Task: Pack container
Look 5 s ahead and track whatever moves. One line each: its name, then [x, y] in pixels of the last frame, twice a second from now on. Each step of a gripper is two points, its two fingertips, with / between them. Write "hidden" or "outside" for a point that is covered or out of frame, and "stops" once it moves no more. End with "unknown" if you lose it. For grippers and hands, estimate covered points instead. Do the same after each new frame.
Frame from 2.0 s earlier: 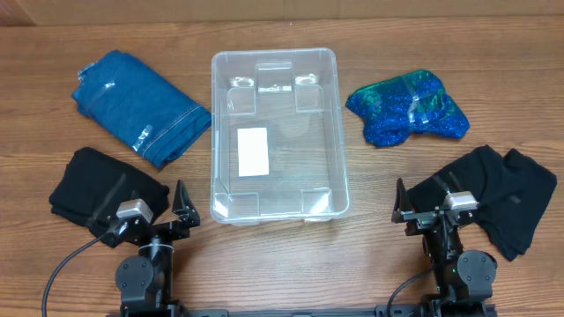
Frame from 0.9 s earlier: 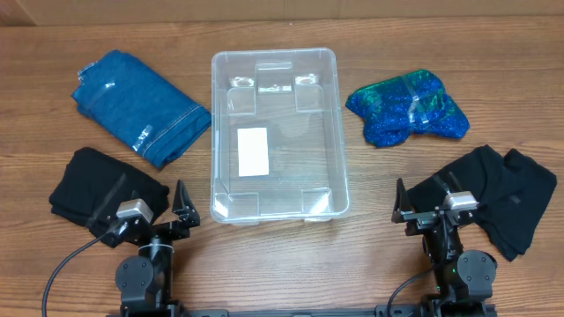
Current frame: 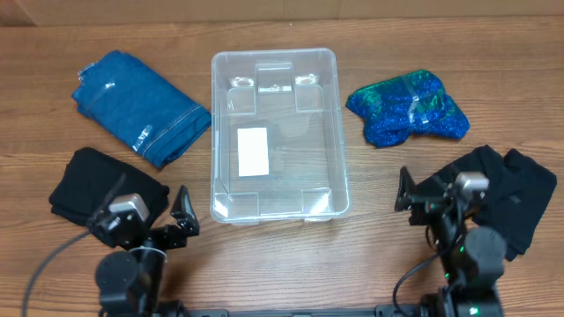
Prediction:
blue-green sequin garment: [407, 107] [407, 107] [407, 107] [400, 105] [368, 93] [319, 87] [302, 107] [289, 123] stops
narrow black garment: [455, 183] [455, 183] [455, 183] [455, 183] [455, 183] [455, 183] [455, 183] [454, 183] [450, 182] [446, 181] [417, 173]
robot's left gripper: [140, 198]/[185, 189] [125, 174]/[175, 159] [127, 171]/[177, 156] [127, 169]/[176, 154] [126, 168]/[176, 153] stops
robot's right gripper: [404, 171]/[451, 169] [383, 119]/[425, 120] [407, 121]/[435, 149] [405, 112]/[410, 119] [425, 66]/[427, 67] [297, 93]/[299, 94] [301, 135]/[302, 134] [307, 112]/[340, 81] [477, 135]/[514, 169] [452, 187]/[476, 222] [450, 159]/[451, 160]

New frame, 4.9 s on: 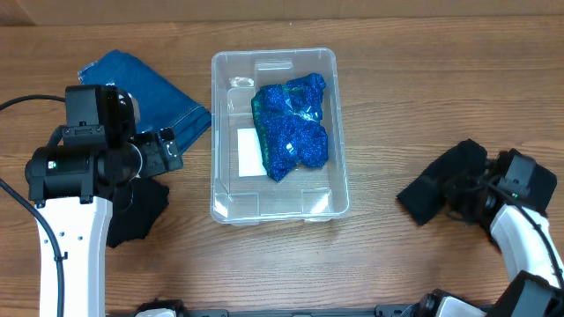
narrow black garment: [443, 180] [314, 141] [255, 141] [251, 150] stops
folded black garment: [515, 203] [515, 203] [515, 203] [515, 203] [515, 203] [515, 203] [515, 203] [506, 193] [493, 170] [442, 125] [308, 160]
robot's right gripper: [446, 188]/[446, 189] [317, 104]/[319, 103] [255, 133]/[256, 133] [273, 144]/[309, 127] [242, 152]/[243, 152] [252, 108]/[282, 89] [527, 138]/[560, 178] [522, 201]/[539, 240] [496, 190]/[497, 194] [461, 95]/[462, 95] [299, 168]/[300, 167]

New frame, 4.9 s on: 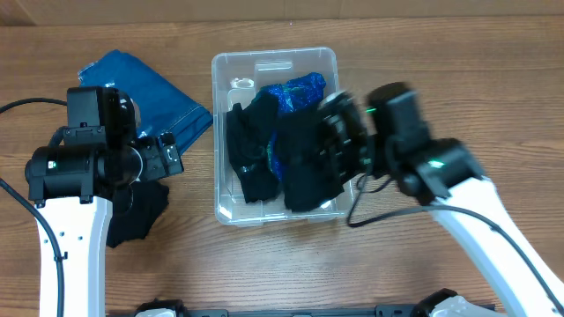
folded black garment: [308, 158] [306, 168] [287, 188] [280, 186] [280, 186] [280, 186] [280, 186] [280, 186] [280, 186] [280, 186] hidden
large folded black garment: [108, 195] [108, 195] [108, 195] [108, 195] [110, 195] [113, 188] [119, 151] [124, 114] [212, 150] [282, 178] [284, 176]
robot's left gripper: [126, 170]/[176, 155] [126, 170]/[176, 155] [126, 170]/[176, 155] [126, 170]/[176, 155] [126, 168]/[175, 153] [76, 239]/[101, 198] [109, 212]/[117, 199] [110, 131]/[113, 129] [284, 138]/[285, 143] [271, 175]/[271, 180] [282, 119]/[292, 166]
robot's right gripper: [308, 155]/[309, 154] [298, 168]/[299, 167] [303, 202]/[302, 200] [283, 168]/[292, 121] [297, 134]/[335, 102] [407, 117]/[458, 122] [405, 117]/[456, 123] [405, 117]/[455, 123] [476, 116]/[511, 152] stops

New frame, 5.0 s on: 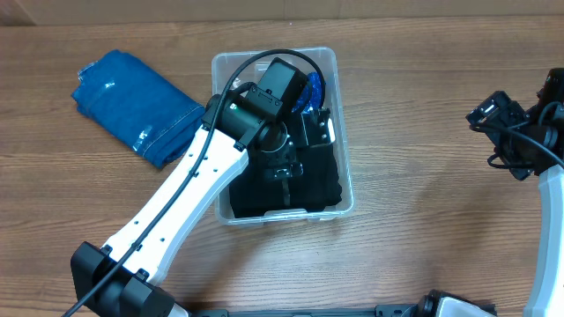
folded blue jeans: [141, 107] [141, 107] [141, 107] [141, 107] [145, 105] [155, 112] [194, 108] [265, 115] [294, 128] [288, 131] [288, 131]
robot's left gripper: [282, 119]/[292, 166] [278, 164]/[310, 184] [252, 105]/[297, 126] [91, 149]/[123, 118] [115, 130]/[139, 108] [131, 113]/[132, 112] [112, 98]/[116, 95] [288, 108]/[294, 109] [236, 121]/[281, 124] [259, 64]/[300, 71] [259, 104]/[300, 110]

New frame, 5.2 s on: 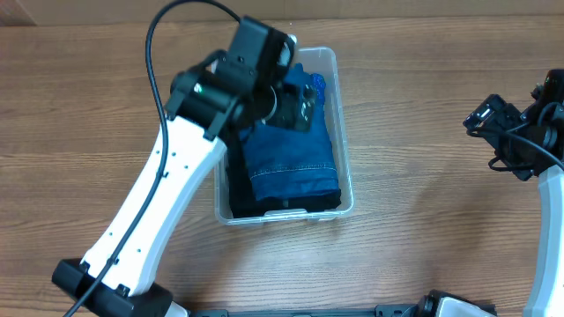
robot's left gripper: [262, 96]/[311, 105] [279, 164]/[320, 173] [215, 116]/[265, 115] [130, 120]/[176, 102] [118, 192]/[169, 175] [115, 231]/[167, 213] [115, 231]/[167, 213] [114, 231]/[167, 214] [114, 231]/[167, 214] [114, 231]/[167, 214] [116, 237]/[167, 220]
robot's right gripper: [471, 120]/[510, 152] [471, 120]/[510, 152] [451, 98]/[496, 118] [404, 117]/[448, 120] [417, 161]/[469, 161] [415, 184]/[466, 183] [420, 183]/[473, 182] [404, 178]/[454, 170] [400, 180]/[447, 175] stops

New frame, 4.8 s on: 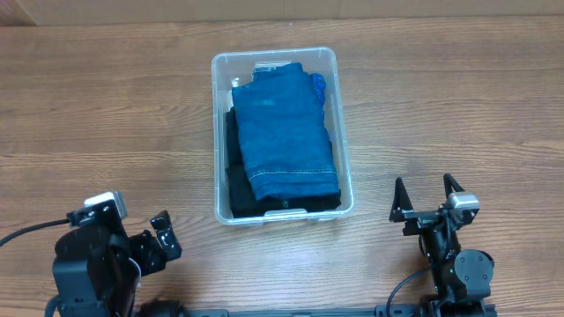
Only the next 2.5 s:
robot's left gripper: [114, 231]/[167, 214] [127, 201]/[175, 191] [131, 186]/[181, 182] [137, 189]/[186, 186] stops

